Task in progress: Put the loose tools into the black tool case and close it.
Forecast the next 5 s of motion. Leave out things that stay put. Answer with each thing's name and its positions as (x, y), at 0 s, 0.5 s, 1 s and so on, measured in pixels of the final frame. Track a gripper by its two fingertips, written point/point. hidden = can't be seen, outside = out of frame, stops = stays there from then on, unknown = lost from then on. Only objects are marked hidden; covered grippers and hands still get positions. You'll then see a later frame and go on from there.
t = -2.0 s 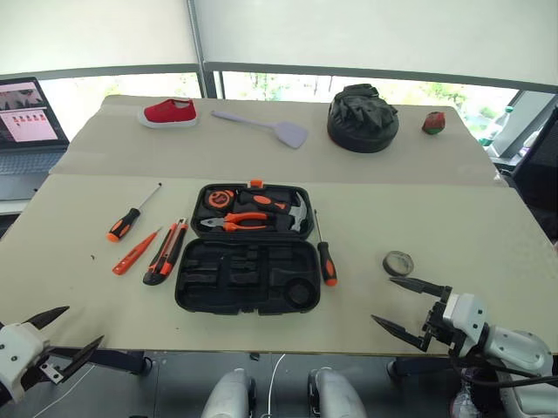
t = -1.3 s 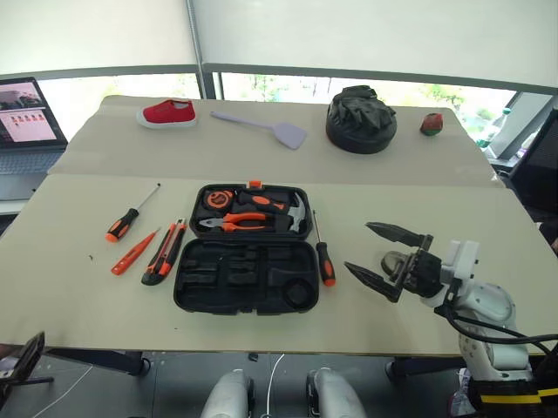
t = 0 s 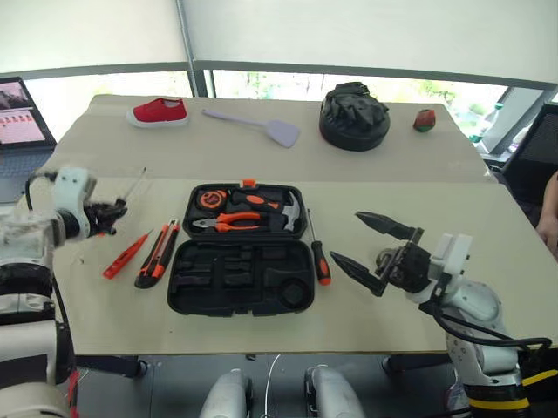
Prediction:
black and orange screwdriver: (117, 206) (235, 251) (233, 255) (234, 252) (234, 246) (232, 242) (233, 246) (236, 247) (239, 248) stops
left gripper: (116, 205)/(126, 209) (225, 247)/(228, 254) (225, 253)/(228, 259) (226, 250)/(230, 256) (227, 242)/(230, 250) (227, 233)/(229, 246) (242, 211)/(240, 242) (243, 235)/(245, 246) (235, 244)/(240, 255) (187, 247)/(200, 287) (204, 252)/(214, 296)
right gripper: (355, 213)/(330, 252) (378, 218)/(357, 257) (371, 226)/(348, 264) (366, 228)/(345, 267) (363, 234)/(342, 272) (361, 239)/(340, 277) (357, 239)/(337, 276) (355, 239)/(334, 275) (364, 247)/(342, 282) (407, 296)/(380, 318) (361, 255)/(336, 270)

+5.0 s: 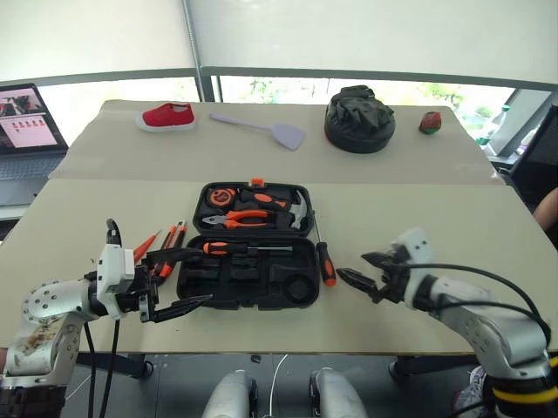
black tool case: (250, 246) (245, 247) (244, 247) (243, 247) (238, 247) stops
black and orange screwdriver: (241, 248) (236, 249) (236, 248) (234, 249) (229, 250) stops
black and orange screwdriver: (324, 255) (317, 253) (317, 253) (322, 242) (330, 215) (260, 259) (263, 259) (269, 259) (266, 260) stops
orange voltage tester pen: (136, 253) (131, 256) (131, 256) (130, 256) (124, 260) (126, 257) (126, 256) (128, 255) (127, 256) stops
orange and black utility knife: (167, 254) (161, 257) (161, 257) (161, 257) (155, 260) (157, 259) (156, 259) (158, 257) (157, 258) stops
left gripper: (204, 252)/(214, 296) (205, 254)/(216, 299) (208, 249)/(220, 295) (207, 246)/(220, 290) (198, 242)/(215, 283) (163, 253)/(186, 289) (162, 253)/(186, 290) (163, 253)/(187, 289) (164, 256)/(188, 291) (165, 258)/(189, 293) (134, 251)/(165, 280)
right gripper: (361, 255)/(336, 270) (343, 255)/(317, 269) (334, 255)/(314, 267) (329, 247)/(319, 255) (338, 217)/(331, 229) (272, 255)/(270, 263) (274, 254)/(272, 262) (268, 226)/(259, 259) (256, 237)/(250, 259) (244, 249)/(240, 259) (251, 237)/(247, 250)

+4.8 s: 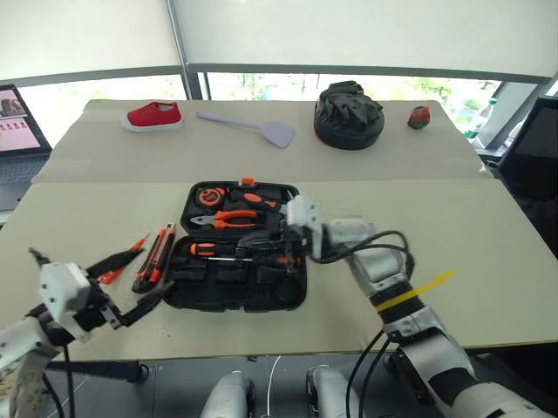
orange voltage tester pen: (124, 259) (123, 259) (121, 259) (120, 256) (145, 242) (197, 247) (213, 265) stops
left gripper: (144, 249)/(174, 282) (119, 253)/(150, 276) (94, 258)/(126, 270) (107, 256)/(127, 264) (138, 242)/(144, 251) (184, 243)/(186, 256) (200, 260)/(201, 270) (204, 260)/(205, 270) (212, 255)/(208, 276) (216, 254)/(211, 276) (218, 259)/(217, 272)
right gripper: (238, 240)/(236, 246) (271, 232)/(264, 256) (303, 225)/(291, 267) (308, 224)/(294, 271) (306, 228)/(292, 275) (305, 237)/(294, 284) (305, 245)/(296, 290) (304, 246)/(294, 290) (300, 248)/(291, 291) stops

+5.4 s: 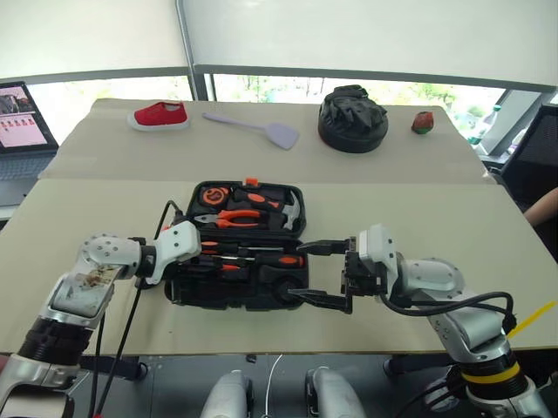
orange and black utility knife: (157, 257) (157, 257) (157, 257) (157, 258) (157, 258) (164, 254) (164, 254) (162, 253) (182, 258) (218, 278) (220, 286)
left gripper: (220, 263)/(221, 269) (216, 264)/(218, 270) (213, 266)/(215, 272) (203, 263)/(204, 270) (144, 277)/(153, 283) (27, 323)/(70, 324) (97, 280)/(129, 291) (150, 247)/(172, 264) (171, 255)/(185, 262) (202, 274)/(203, 284) (206, 280)/(207, 292)
right gripper: (296, 248)/(287, 291) (296, 248)/(287, 290) (296, 248)/(287, 290) (298, 249)/(288, 290) (304, 247)/(294, 290) (320, 236)/(308, 283) (318, 224)/(306, 272) (312, 214)/(301, 264) (310, 225)/(304, 276) (313, 246)/(312, 297) (309, 246)/(307, 298)

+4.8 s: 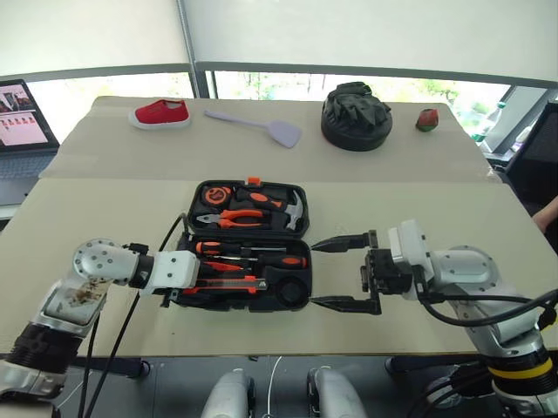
orange and black utility knife: (219, 286) (221, 287) (227, 293) (227, 294) (227, 295) (228, 295) (224, 296) (228, 297) (225, 295) (229, 295) (229, 298)
roll of black tape: hidden hidden hidden hidden hidden (397, 264) (388, 259) (394, 263) (391, 258) (305, 272) (302, 284)
left gripper: (205, 280)/(206, 291) (208, 281)/(209, 293) (222, 247)/(220, 286) (248, 277)/(247, 284) (234, 281)/(232, 287) (226, 276)/(224, 282) (195, 227)/(208, 267) (235, 241)/(240, 285) (242, 252)/(248, 300) (228, 278)/(230, 327) (201, 269)/(207, 307)
right gripper: (310, 247)/(309, 300) (307, 245)/(305, 296) (309, 245)/(304, 291) (310, 249)/(303, 295) (311, 251)/(303, 296) (375, 252)/(357, 286) (439, 270)/(414, 301) (394, 253)/(382, 286) (387, 261)/(383, 268) (303, 278)/(296, 290) (310, 273)/(304, 285)

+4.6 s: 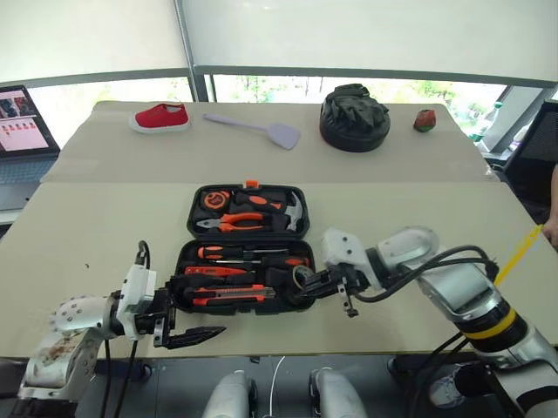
black tool case: (246, 250) (246, 253) (246, 256) (245, 259) (260, 265) (276, 272) (279, 275) (278, 274) (278, 267) (278, 259) (279, 252)
black and orange screwdriver: (235, 252) (236, 254) (236, 257) (235, 260) (250, 267) (265, 273) (266, 276) (266, 275) (266, 270) (266, 266) (266, 258)
black and orange screwdriver: (269, 262) (270, 265) (271, 268) (270, 271) (286, 279) (301, 287) (303, 288) (302, 287) (301, 279) (300, 272) (302, 268)
orange voltage tester pen: (215, 271) (215, 274) (215, 278) (214, 281) (229, 288) (244, 295) (245, 298) (245, 297) (246, 291) (247, 285) (247, 276)
orange and black utility knife: (228, 295) (229, 299) (230, 302) (228, 306) (243, 313) (258, 321) (261, 325) (261, 325) (263, 316) (264, 307) (262, 299)
roll of black tape: (303, 278) (302, 286) (300, 294) (297, 300) (314, 310) (330, 320) (334, 322) (334, 320) (334, 309) (335, 299) (332, 295)
left gripper: (224, 279)/(226, 328) (195, 266)/(202, 301) (166, 254)/(179, 274) (148, 240)/(160, 245) (180, 247)/(188, 250) (212, 253)/(216, 256) (220, 244)/(222, 248) (222, 225)/(223, 230) (219, 222)/(220, 228) (215, 219)/(216, 226) (205, 220)/(208, 226)
right gripper: (302, 284)/(295, 296) (312, 271)/(307, 282) (323, 257)/(318, 268) (329, 239)/(326, 243) (334, 250)/(332, 254) (340, 261)/(338, 264) (342, 250)/(340, 254) (341, 233)/(340, 237) (336, 229)/(334, 233) (330, 225)/(329, 230) (350, 230)/(345, 236)

